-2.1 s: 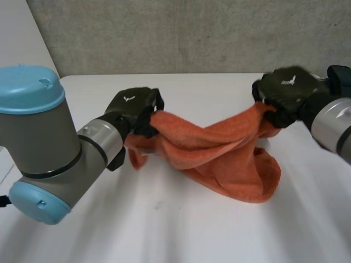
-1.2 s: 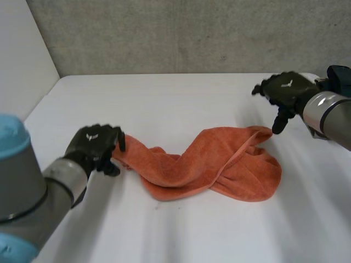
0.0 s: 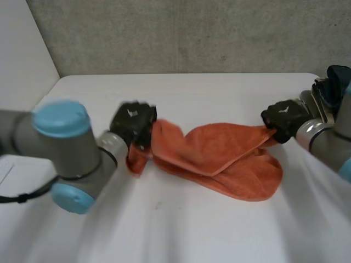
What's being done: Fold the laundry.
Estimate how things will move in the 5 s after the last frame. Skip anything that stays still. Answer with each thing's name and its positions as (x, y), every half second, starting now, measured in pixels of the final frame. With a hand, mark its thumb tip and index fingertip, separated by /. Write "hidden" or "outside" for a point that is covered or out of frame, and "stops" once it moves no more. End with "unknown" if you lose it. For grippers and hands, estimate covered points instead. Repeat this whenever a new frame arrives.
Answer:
orange towel: (211, 157) (211, 134) (199, 127) (190, 121) (194, 118) (197, 116) (199, 113) (195, 110) (190, 107) (192, 124) (192, 127)
left robot hand: (145, 147)/(154, 122) (92, 120)/(98, 104) (98, 126)/(102, 112) (100, 129)/(102, 116) (87, 115)/(88, 102) (74, 101)/(74, 88) (66, 92)/(65, 79) (80, 102)/(79, 89) (93, 112)/(93, 99) (80, 112)/(79, 101) (81, 112)/(80, 100)
right robot hand: (275, 137)/(268, 127) (322, 88)/(312, 78) (291, 114)/(280, 100) (270, 130)/(260, 112) (291, 103)/(280, 85) (313, 75)/(301, 58) (325, 60)/(312, 42) (298, 91)/(285, 74) (271, 123)/(258, 105) (273, 150)/(269, 125) (273, 160)/(269, 142)

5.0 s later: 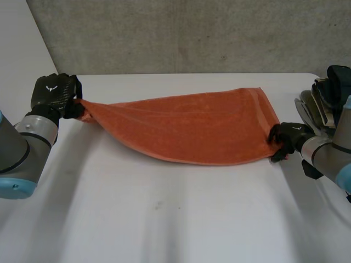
orange towel: (192, 127) (192, 170) (192, 162) (191, 157) (191, 157) (189, 156) (192, 156) (218, 163) (185, 163) (181, 163) (174, 164)
left robot hand: (81, 112)/(80, 100) (70, 206)/(83, 184) (80, 156)/(83, 142) (96, 137)/(103, 94) (101, 163)/(116, 122) (89, 143)/(98, 99) (88, 138)/(96, 91) (83, 136)/(89, 84) (90, 138)/(99, 83) (116, 144)/(128, 90) (137, 149)/(150, 94)
right robot hand: (273, 160)/(269, 142) (331, 197)/(309, 178) (294, 138)/(284, 125) (283, 118)/(265, 84) (296, 180)/(274, 139) (305, 178)/(288, 143) (319, 168)/(312, 156) (303, 122)/(287, 101) (171, 181)/(143, 152) (214, 185)/(193, 151) (180, 170)/(160, 136)

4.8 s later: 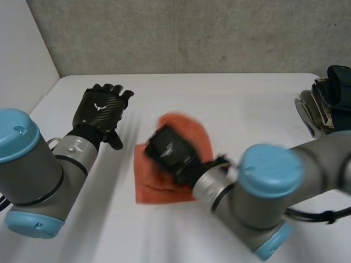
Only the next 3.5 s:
orange towel: (174, 162) (173, 168) (167, 169) (165, 170) (165, 167) (213, 104) (305, 75) (347, 83)
left robot hand: (120, 148)/(133, 94) (164, 151)/(176, 95) (144, 163)/(158, 110) (161, 148)/(190, 90) (181, 141)/(223, 79) (183, 128)/(227, 60) (183, 127)/(227, 57) (190, 138)/(236, 67)
right robot hand: (171, 176)/(148, 153) (194, 160)/(179, 109) (205, 165)/(187, 118) (191, 194)/(170, 147) (177, 201)/(156, 161) (225, 113)/(213, 84) outside outside

